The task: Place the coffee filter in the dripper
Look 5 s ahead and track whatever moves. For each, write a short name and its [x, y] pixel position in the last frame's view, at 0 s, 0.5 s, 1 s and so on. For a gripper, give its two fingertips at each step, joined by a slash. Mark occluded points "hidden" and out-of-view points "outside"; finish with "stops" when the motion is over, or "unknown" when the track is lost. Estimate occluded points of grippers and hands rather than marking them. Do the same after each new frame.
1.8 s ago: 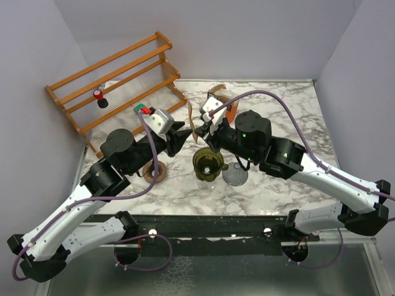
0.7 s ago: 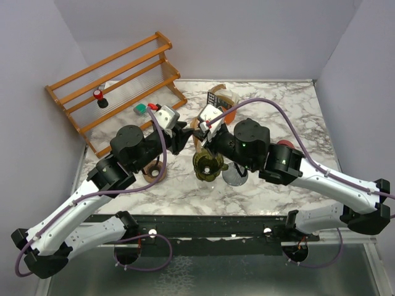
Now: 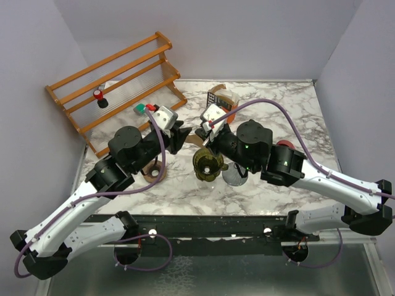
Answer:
brown paper coffee filter: [199, 141] [199, 136] [202, 132] hidden hidden hidden [263, 131] stops
robot's left gripper: [185, 122]/[191, 127] [172, 129]/[186, 137] [182, 143]/[193, 152] [192, 142]/[199, 154] [184, 140]/[194, 153] [169, 134]/[184, 147] [166, 137]/[184, 149] [166, 140]/[183, 152] stops
robot's right gripper: [196, 130]/[196, 130] [198, 127]/[198, 127] [199, 116]/[199, 116] [198, 112]/[198, 112] [212, 118]/[219, 113] [246, 116]/[260, 113] [260, 119]/[274, 122] [259, 120]/[271, 124] [257, 123]/[268, 126] [256, 127]/[266, 130] [259, 128]/[261, 129]

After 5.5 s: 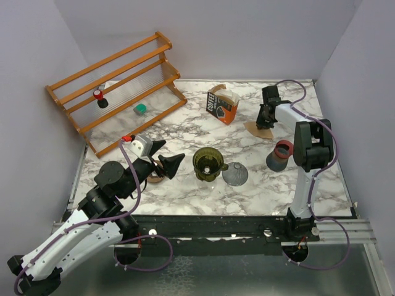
brown paper coffee filter: [259, 129] [259, 129] [259, 130] [258, 129] [254, 126] [250, 124] [251, 125] [252, 126] [251, 126] [250, 126] [245, 124]
robot's right gripper: [259, 128]/[260, 128] [257, 118]/[273, 123] [253, 126]/[271, 130] [253, 127]/[270, 131] [257, 127]/[265, 129] [259, 126]/[259, 126] [254, 125]/[265, 128] [251, 123]/[269, 128] [248, 126]/[266, 131] [243, 122]/[260, 127] [239, 122]/[256, 126]

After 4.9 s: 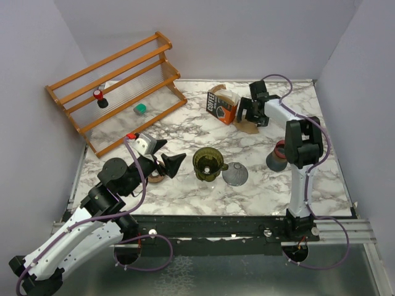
brown paper coffee filter: [246, 125] [244, 124] [241, 127] [238, 131] [238, 131] [237, 131] [236, 130] [235, 129] [237, 130] [246, 120] [236, 111]
robot's left gripper: [168, 141]/[186, 153] [168, 141]/[186, 153] [168, 141]/[186, 153] [168, 141]/[186, 153] [168, 141]/[186, 153] [169, 141]/[187, 154] [169, 141]/[186, 154] [169, 141]/[186, 154] [170, 141]/[187, 154] [170, 139]/[187, 151] [167, 124]/[186, 137]
robot's right gripper: [239, 122]/[256, 126] [241, 123]/[254, 126] [245, 124]/[248, 125] [243, 126]/[253, 129] [240, 127]/[255, 133] [237, 130]/[250, 139] [239, 133]/[249, 142] [244, 134]/[247, 137] [246, 135]/[246, 135] [253, 120]/[253, 120] [248, 104]/[248, 104]

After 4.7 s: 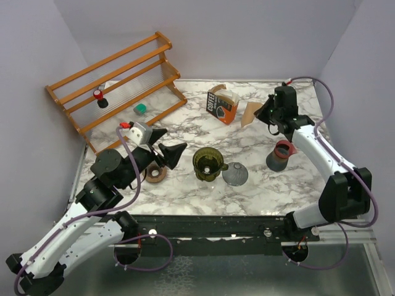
brown paper coffee filter: [251, 113] [226, 109] [202, 124] [193, 149] [190, 153] [187, 156] [184, 151] [182, 144] [180, 137] [178, 131] [178, 130]
robot's left gripper: [168, 130]/[187, 142] [166, 124]/[185, 137] [165, 132]/[184, 148] [168, 150]/[184, 167] [169, 152]/[184, 168] [180, 163]/[180, 163] [179, 165]/[179, 165] [175, 156]/[175, 156] [173, 134]/[173, 134] [171, 128]/[171, 128] [170, 127]/[170, 127]
robot's right gripper: [256, 113]/[256, 113] [235, 102]/[235, 102] [205, 127]/[205, 127] [198, 145]/[198, 145] [192, 152]/[192, 152] [190, 154]/[190, 154] [200, 159]/[203, 137] [203, 145]/[217, 125] [200, 145]/[214, 135] [198, 142]/[205, 140] [192, 141]/[195, 140]

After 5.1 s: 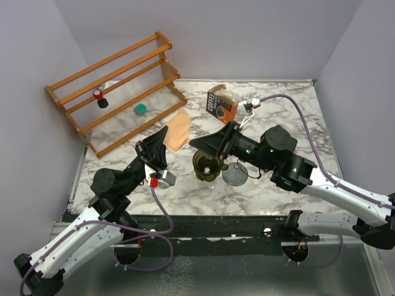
brown paper coffee filter: [178, 130] [178, 130] [179, 131] [179, 132] [192, 131] [201, 122] [201, 122] [201, 119] [203, 117] [206, 115] [206, 120]
robot's left gripper: [170, 127]/[170, 127] [171, 128]/[171, 128] [172, 129]/[172, 129] [173, 129]/[173, 129] [173, 135]/[178, 141] [180, 142]/[184, 149] [187, 130]/[194, 143] [186, 123]/[194, 134] [189, 122]/[197, 132] [190, 121]/[196, 130] [189, 118]/[195, 125]
robot's right gripper: [190, 141]/[193, 140] [188, 141]/[190, 140] [188, 139]/[189, 138] [187, 139]/[187, 139] [193, 138]/[193, 138] [199, 126]/[199, 126] stops

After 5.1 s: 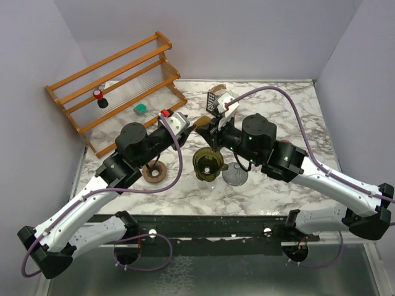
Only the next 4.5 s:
brown paper coffee filter: [206, 121] [208, 115] [211, 124] [213, 128] [214, 129] [214, 128] [214, 128] [210, 127] [202, 126] [204, 129]
robot's left gripper: [189, 116]/[196, 124] [195, 116]/[202, 125] [199, 120]/[205, 129] [204, 120]/[210, 130] [207, 123]/[213, 134] [210, 125]/[215, 133] [211, 128]/[211, 128] [204, 126]/[204, 126] [198, 128]/[198, 128] [202, 131]/[202, 131]
robot's right gripper: [197, 128]/[197, 128] [201, 129]/[201, 129] [204, 135]/[204, 135] [209, 141]/[209, 141] [214, 144]/[214, 144] [218, 144]/[218, 144] [221, 142]/[221, 142] [224, 140]/[226, 139] [222, 130]/[225, 128] [202, 137]/[202, 137]

